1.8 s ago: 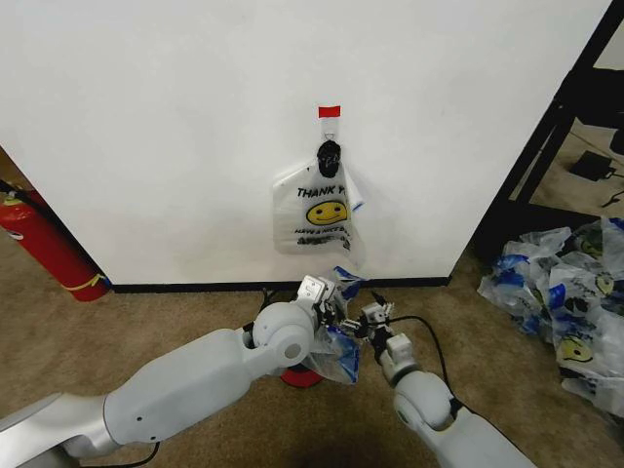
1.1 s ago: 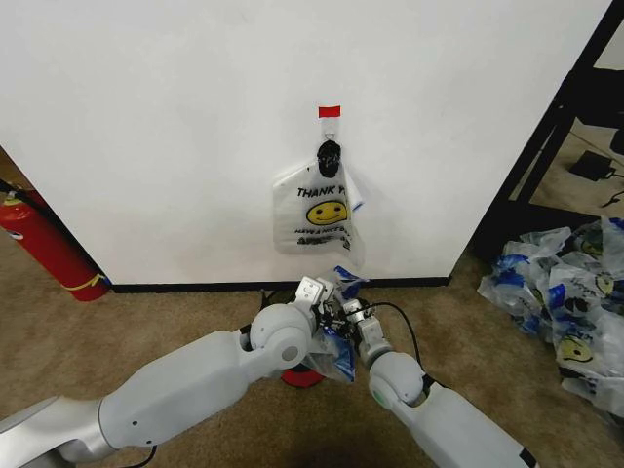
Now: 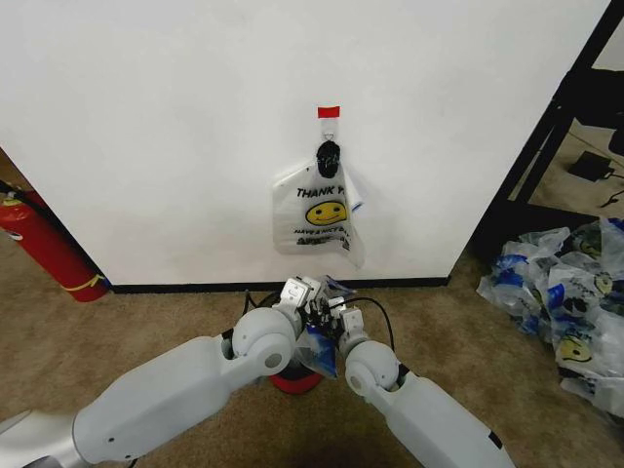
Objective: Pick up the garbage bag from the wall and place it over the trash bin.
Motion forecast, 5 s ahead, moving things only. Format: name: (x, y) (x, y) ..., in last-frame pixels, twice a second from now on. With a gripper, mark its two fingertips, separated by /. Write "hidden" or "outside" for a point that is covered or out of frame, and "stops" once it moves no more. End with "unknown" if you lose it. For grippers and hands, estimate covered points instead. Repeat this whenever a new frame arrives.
clear plastic bag with blue handles: (308, 327) (312, 317) (311, 307) (306, 303) (301, 301) (308, 298) (316, 293) (319, 291) (314, 296) stops
red and black trash bin: (294, 343) (297, 337) (310, 328) (311, 323) (307, 325) (316, 315) (325, 306) stops
robot's left gripper: (314, 301)/(314, 301) (300, 294)/(300, 294) (278, 282)/(278, 282) (254, 277)/(254, 277) (235, 285)/(235, 285) (234, 318)/(238, 319) (247, 329)/(257, 332) (232, 291)/(263, 302) (275, 270)/(309, 292) (306, 271)/(332, 298) (304, 289)/(320, 306)
robot's right gripper: (328, 309)/(324, 311) (334, 309)/(332, 310) (340, 300)/(339, 300) (348, 293)/(348, 293) (343, 292)/(343, 292) (352, 279)/(352, 279) (364, 280)/(364, 280) (371, 281)/(370, 281) (365, 284)/(364, 284) stops

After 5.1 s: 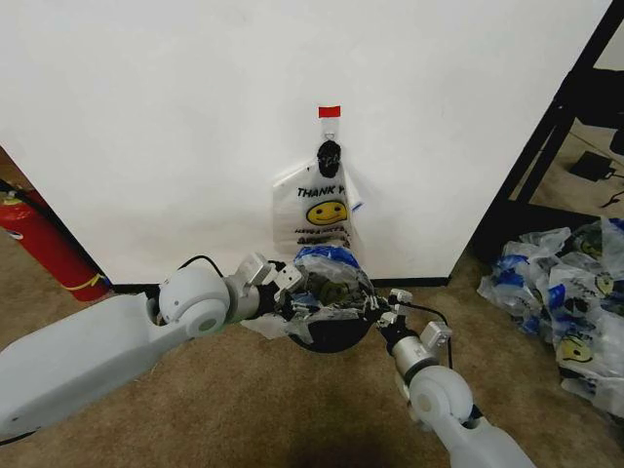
clear plastic bag with blue handles: (316, 295) (321, 291) (322, 283) (321, 285) (325, 290) (329, 293) (331, 297) (322, 313) (315, 322) (305, 334) (306, 332)
red and black trash bin: (327, 304) (327, 300) (330, 294) (328, 292) (326, 292) (327, 297) (330, 296) (322, 306) (316, 311) (310, 317) (311, 317)
robot's left gripper: (303, 292)/(317, 308) (314, 310)/(314, 310) (330, 313)/(330, 314) (328, 331)/(329, 331) (333, 355)/(333, 356) (334, 341)/(334, 341) (307, 357)/(323, 367) (290, 293)/(324, 323) (288, 272)/(320, 302) (318, 247)/(339, 274) (312, 262)/(321, 275)
robot's right gripper: (363, 282)/(363, 282) (363, 281)/(363, 281) (369, 279)/(369, 279) (368, 278)/(368, 278) (366, 277)/(365, 277) (369, 289)/(368, 289) (372, 282)/(372, 282) (362, 295)/(361, 295) (355, 295)/(354, 295) (346, 303)/(346, 303) (349, 302)/(348, 302)

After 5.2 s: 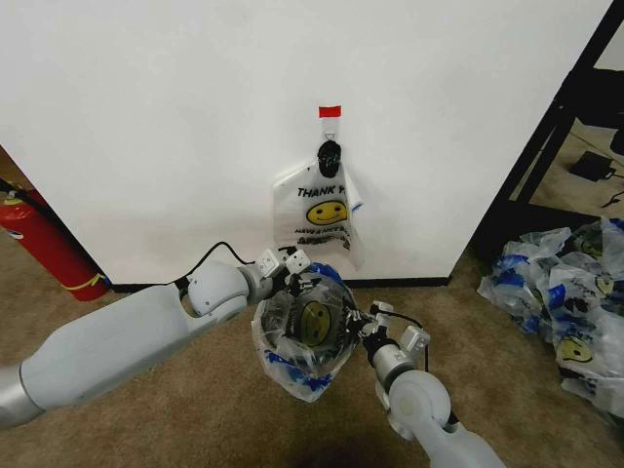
clear plastic bag with blue handles: (306, 331) (307, 330) (307, 330) (305, 336) (312, 325) (319, 313) (315, 305) (321, 300) stops
red and black trash bin: (311, 316) (312, 315) (312, 315) (308, 323) (312, 315) (317, 307) (314, 303) (320, 301) stops
robot's left gripper: (309, 263)/(320, 278) (314, 262)/(321, 272) (322, 265)/(322, 265) (325, 257)/(325, 258) (299, 256)/(299, 256) (272, 263)/(272, 263) (246, 285)/(246, 285) (239, 263)/(246, 267) (276, 281)/(305, 295) (288, 292)/(322, 306) (296, 301)/(317, 310)
robot's right gripper: (347, 301)/(347, 300) (348, 300)/(347, 300) (348, 301)/(347, 301) (343, 306)/(342, 306) (348, 305)/(348, 305) (358, 290)/(357, 290) (357, 283)/(357, 283) (357, 288)/(356, 288) stops

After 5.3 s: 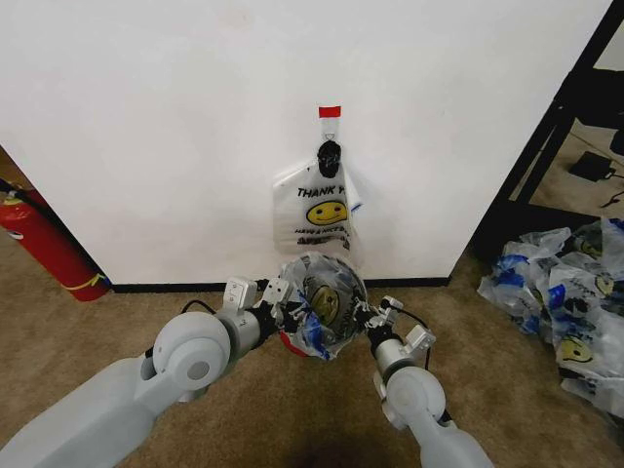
clear plastic bag with blue handles: (322, 304) (326, 298) (326, 292) (323, 290) (320, 293) (319, 296) (321, 295) (322, 300) (316, 309) stops
red and black trash bin: (320, 305) (324, 303) (326, 302) (327, 302) (326, 298) (325, 292) (323, 292) (327, 293) (322, 297) stops
robot's left gripper: (301, 305)/(310, 308) (292, 300)/(293, 300) (284, 301)/(284, 301) (272, 294)/(272, 295) (256, 313)/(257, 313) (279, 359)/(280, 359) (270, 348)/(278, 351) (228, 304)/(258, 313) (266, 260)/(296, 268) (281, 277)/(292, 279) (283, 286)/(285, 287)
robot's right gripper: (357, 291)/(357, 291) (360, 291)/(360, 291) (366, 291)/(366, 291) (367, 290)/(366, 290) (365, 287)/(365, 287) (367, 282)/(367, 281) (365, 289)/(365, 288) (368, 287)/(367, 287) (362, 290)/(361, 290) stops

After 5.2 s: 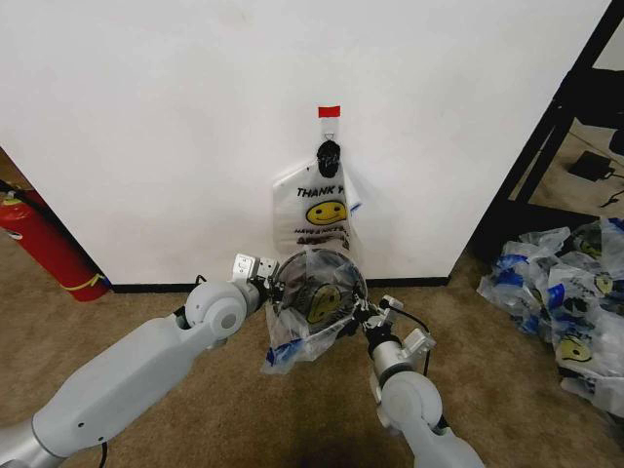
clear plastic bag with blue handles: (312, 309) (301, 309) (291, 309) (288, 308) (289, 312) (293, 317) (296, 319) (297, 321) stops
red and black trash bin: (318, 298) (308, 302) (299, 305) (295, 306) (297, 309) (301, 313) (304, 315) (304, 316) stops
robot's left gripper: (281, 285)/(284, 286) (273, 280)/(274, 280) (264, 273)/(265, 274) (257, 272)/(259, 273) (263, 278)/(265, 278) (270, 281)/(271, 282) (273, 284)/(274, 284) (275, 285)/(276, 285) (275, 285)/(277, 286) stops
robot's right gripper: (358, 288)/(357, 287) (362, 295)/(348, 287) (371, 313)/(349, 299) (367, 319)/(345, 305) (347, 313)/(314, 327) (352, 295)/(338, 335) (337, 324)/(331, 354) (331, 330)/(329, 341) (338, 338)/(338, 338) (331, 335)/(329, 355) (326, 341)/(325, 351)

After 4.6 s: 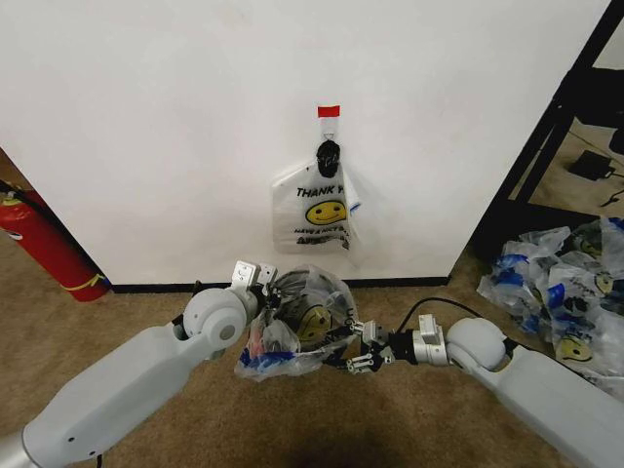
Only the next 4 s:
clear plastic bag with blue handles: (298, 324) (298, 325) (303, 320) (312, 318) (320, 316) (323, 315) (317, 309) (337, 327) (344, 329)
red and black trash bin: (306, 320) (306, 321) (302, 316) (301, 314) (309, 316) (317, 316) (314, 311) (334, 326) (341, 327)
robot's left gripper: (278, 288)/(279, 288) (280, 288)/(281, 288) (279, 286)/(281, 287) (276, 279)/(278, 279) (281, 278)/(283, 278) (288, 282)/(289, 283) (278, 275)/(280, 275) (304, 289)/(306, 290) (309, 286)/(311, 286)
robot's right gripper: (330, 335)/(327, 360) (326, 342)/(325, 350) (326, 350)/(326, 350) (360, 370)/(360, 370) (366, 347)/(366, 347) (353, 344)/(352, 345) (391, 326)/(380, 344) (402, 295)/(390, 288) (383, 298)/(376, 293)

